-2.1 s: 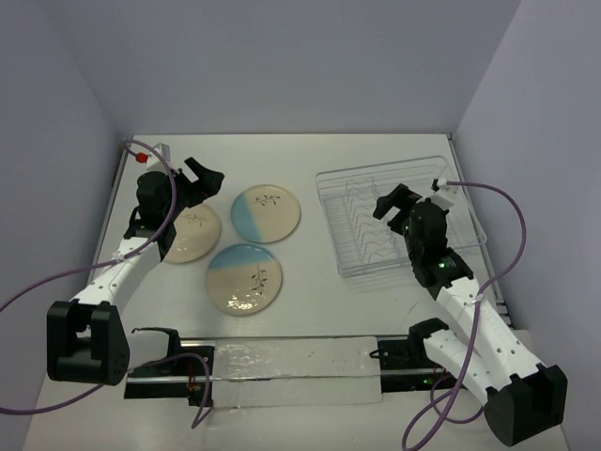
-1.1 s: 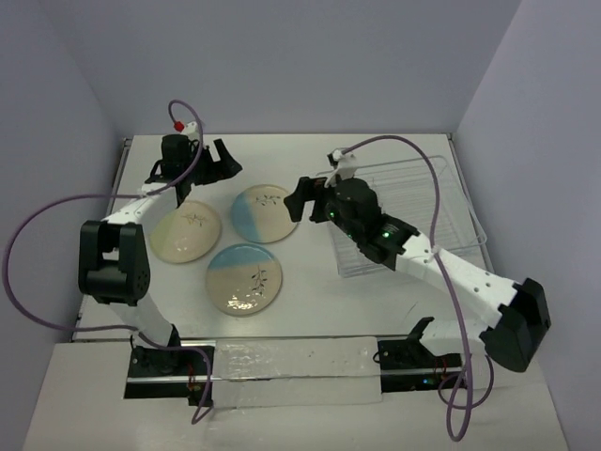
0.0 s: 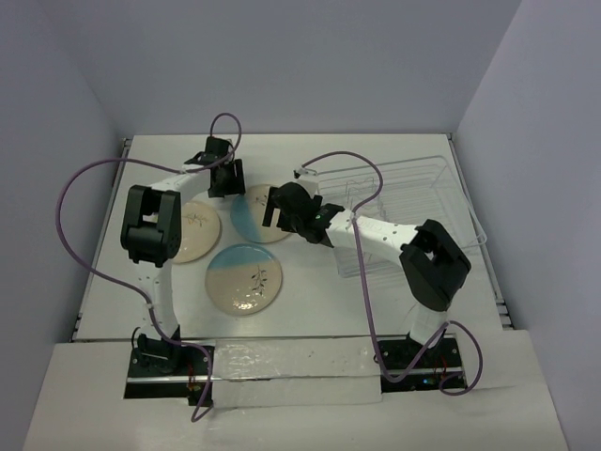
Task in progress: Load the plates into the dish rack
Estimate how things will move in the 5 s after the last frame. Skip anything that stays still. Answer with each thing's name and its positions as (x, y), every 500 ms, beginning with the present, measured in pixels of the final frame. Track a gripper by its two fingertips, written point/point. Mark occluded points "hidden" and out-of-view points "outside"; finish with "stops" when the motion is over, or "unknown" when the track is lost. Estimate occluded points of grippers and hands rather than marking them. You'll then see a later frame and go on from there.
blue and cream plate: (266, 213) (264, 213) (262, 212) (268, 198) (268, 195) (264, 192) (255, 182) (245, 169) (240, 166) (248, 167) (258, 165)
robot's left gripper: (224, 195)/(243, 193) (234, 194)/(240, 193) (235, 193)/(239, 192) (237, 194)/(239, 193) (236, 194)/(237, 194) (232, 194)/(233, 193) (229, 193)/(230, 193) (230, 196)/(230, 196) (230, 198)/(230, 198) (230, 199)/(230, 199) (215, 183)/(234, 173)
robot's right gripper: (269, 216)/(298, 221) (271, 217)/(299, 224) (268, 217)/(295, 226) (273, 207)/(299, 219) (276, 197)/(300, 210) (277, 194)/(295, 204) (277, 179)/(291, 188) (255, 145)/(264, 153) (248, 155)/(257, 160) (253, 173)/(256, 174) (261, 166)/(264, 167)

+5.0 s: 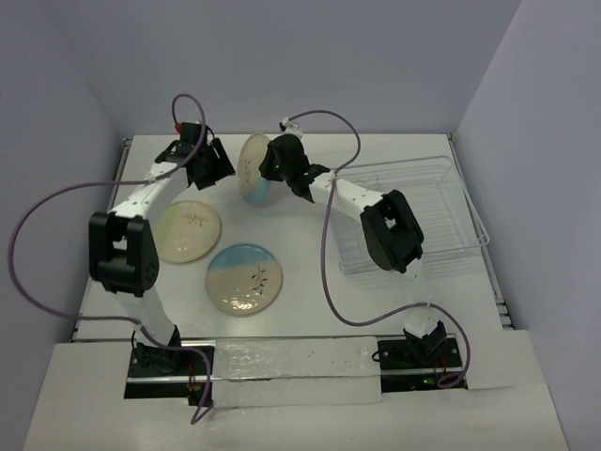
blue and cream plate: (255, 169) (306, 123) (368, 130) (383, 163) (370, 159) (369, 173) (366, 180) (365, 181) (366, 180) stops
robot's left gripper: (215, 183)/(234, 173) (199, 179)/(223, 165) (193, 175)/(218, 163) (194, 173)/(220, 162) (193, 174)/(219, 162) (193, 175)/(219, 164) (195, 175)/(221, 164) (197, 175)/(223, 164) (201, 175)/(227, 166) (204, 174)/(230, 165) (205, 171)/(231, 162)
robot's right gripper: (261, 166)/(264, 167) (328, 91)/(332, 90) (383, 148)/(386, 144) (385, 160)/(385, 155) (375, 155)/(374, 150) (369, 171)/(368, 168) (367, 175)/(366, 172) (365, 179)/(364, 176) (365, 179)/(363, 173) (364, 169)/(362, 154) (362, 157)/(361, 132)

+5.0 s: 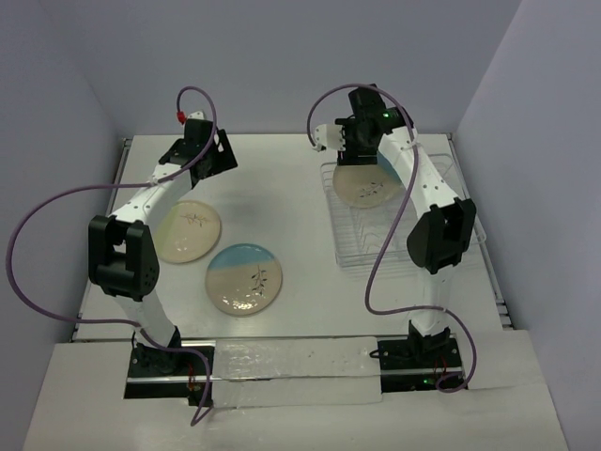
green and cream plate: (185, 231) (185, 231) (185, 231) (185, 231) (185, 231) (189, 224) (198, 206) (204, 196) (231, 196) (266, 215) (267, 216)
robot's left gripper: (205, 171)/(231, 162) (200, 172)/(226, 160) (187, 194)/(211, 176) (139, 241)/(147, 214) (146, 244)/(151, 226) (151, 241)/(154, 232) (163, 224)/(165, 220) (174, 217)/(175, 216) (205, 217)/(206, 217) (232, 229)/(233, 229) (233, 228)/(233, 228)
robot's right gripper: (363, 160)/(361, 136) (346, 118)/(360, 84) (305, 112)/(335, 97) (255, 146)/(281, 137) (213, 189)/(238, 181) (208, 204)/(233, 199) (209, 210)/(235, 207) (229, 203)/(256, 206) (262, 197)/(288, 204) (267, 189)/(292, 197) (275, 185)/(301, 191)

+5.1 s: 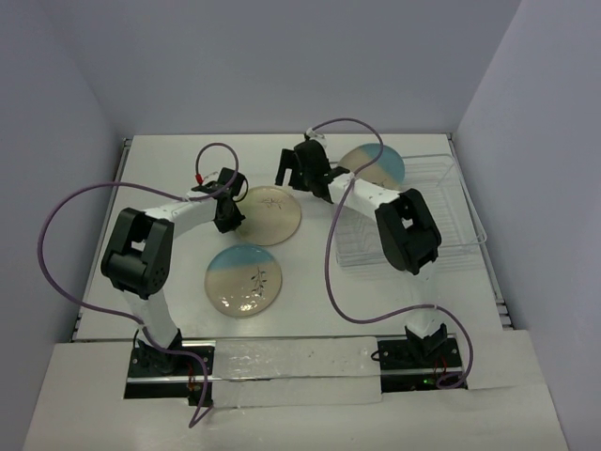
green and cream plate: (267, 216) (266, 216) (265, 216) (263, 215) (259, 211) (254, 207) (253, 205) (286, 160) (337, 138) (373, 168) (382, 176)
robot's left gripper: (233, 228)/(233, 228) (233, 228)/(233, 228) (231, 227)/(231, 227) (229, 226)/(229, 226) (228, 227)/(228, 227) (227, 227)/(227, 227) (227, 226)/(227, 226) (209, 195)/(235, 178) (202, 186)/(229, 170) (196, 187)/(224, 173) (196, 185)/(223, 171)
robot's right gripper: (278, 179)/(304, 184) (274, 187)/(301, 188) (270, 202)/(295, 205) (269, 205)/(293, 207) (266, 192)/(287, 194) (258, 190)/(271, 191) (260, 198)/(263, 198) (278, 163)/(281, 162) (357, 122)/(361, 118) (379, 168)/(380, 163) (384, 172)/(384, 167)

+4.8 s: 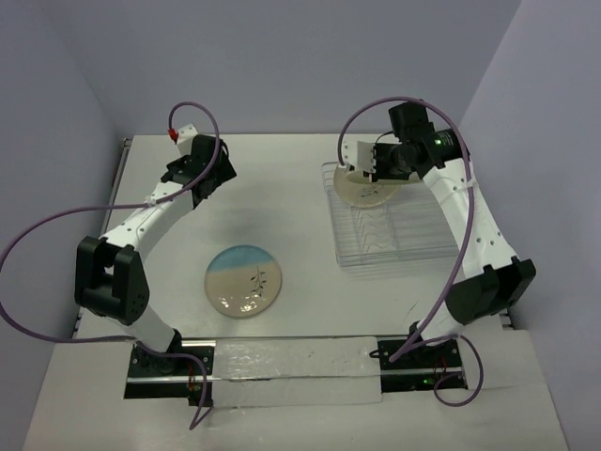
green and cream plate: (383, 177) (381, 176) (378, 180) (375, 185) (372, 190) (371, 191) (371, 186) stops
robot's left gripper: (196, 185)/(223, 171) (197, 184)/(224, 171) (196, 184)/(224, 171) (196, 186)/(223, 173) (196, 186)/(224, 173) (198, 188)/(225, 175) (202, 191)/(229, 178) (204, 191)/(230, 178) (202, 205)/(227, 188) (194, 244)/(217, 224) (192, 275)/(215, 254)
robot's right gripper: (386, 171)/(386, 167) (383, 169)/(383, 164) (379, 172)/(378, 168) (374, 180)/(373, 176) (370, 186)/(369, 182) (368, 186)/(367, 182) (364, 180)/(362, 170) (361, 172)/(360, 144) (334, 138)/(349, 106) (291, 129)/(319, 117) (260, 224)/(286, 214)

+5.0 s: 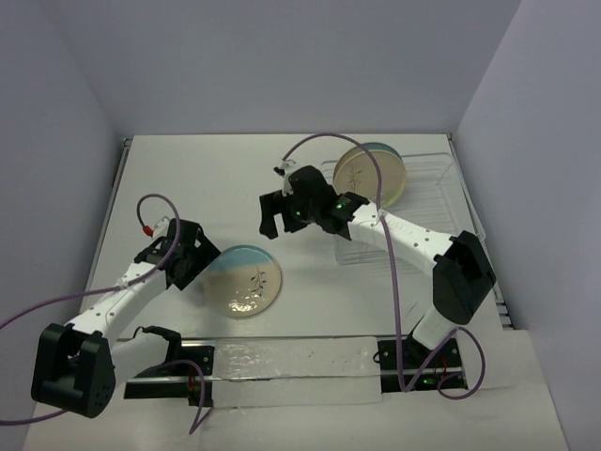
blue and cream plate: (243, 281) (243, 281) (244, 280) (250, 275) (249, 275) (245, 278) (236, 276) (235, 271) (245, 237) (275, 201) (323, 197)
robot's left gripper: (193, 276)/(215, 255) (199, 291)/(213, 276) (207, 290)/(215, 284) (213, 285)/(213, 285) (213, 285)/(213, 285) (209, 287)/(209, 287) (203, 289)/(203, 289) (206, 288)/(206, 288) (206, 260)/(231, 242) (197, 239)/(222, 219) (199, 229)/(225, 209)
robot's right gripper: (262, 229)/(288, 219) (261, 245)/(286, 237) (258, 257)/(282, 250) (267, 264)/(292, 259) (259, 265)/(281, 261) (267, 267)/(277, 265) (252, 264)/(259, 263) (245, 264)/(249, 264) (254, 233)/(258, 232) (305, 162)/(308, 157) (375, 176)/(375, 170)

